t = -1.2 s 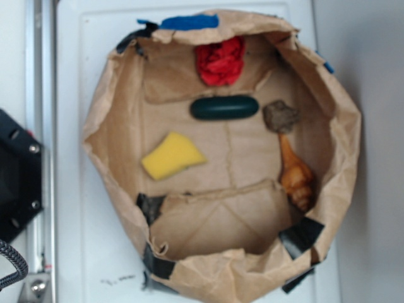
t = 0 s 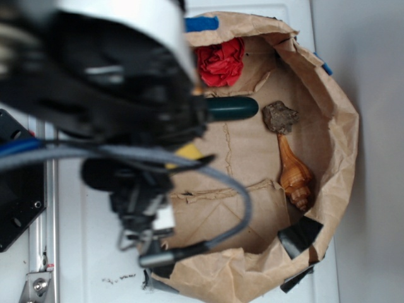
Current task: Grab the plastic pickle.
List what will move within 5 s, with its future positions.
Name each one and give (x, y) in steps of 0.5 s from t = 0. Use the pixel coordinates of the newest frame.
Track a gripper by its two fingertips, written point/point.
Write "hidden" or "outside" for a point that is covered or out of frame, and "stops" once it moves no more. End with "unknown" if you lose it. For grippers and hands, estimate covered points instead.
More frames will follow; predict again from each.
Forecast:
dark green plastic pickle: (225, 108) hidden hidden hidden hidden hidden (177, 117) stops
black robot gripper: (163, 189)/(159, 101) (197, 183)/(198, 99) (213, 176)/(217, 98) (239, 168)/(243, 97) (258, 161)/(262, 95) (250, 158)/(254, 94) (225, 158)/(230, 92) (221, 153)/(224, 88) (225, 149)/(225, 87) (213, 141)/(211, 77) (197, 129)/(196, 63)

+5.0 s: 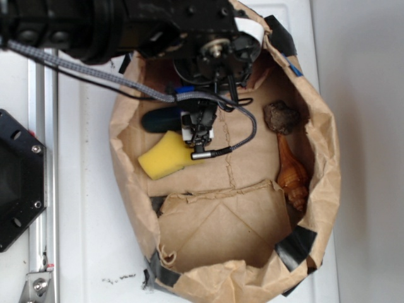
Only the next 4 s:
dark green plastic pickle: (175, 118) (175, 118) (175, 118) (175, 118) (175, 121) (174, 125) (191, 136) (180, 138) (184, 137)
yellow sponge: (170, 156) (169, 156) (166, 159) (163, 162) (160, 162) (155, 163) (158, 169) stops
black robot gripper: (197, 129)/(196, 63) (197, 132)/(192, 66) (199, 138)/(192, 73) (202, 143)/(192, 79) (197, 144)/(189, 88) (190, 141)/(187, 105) (206, 150)/(205, 120) (195, 155)/(192, 120) (201, 155)/(197, 117)

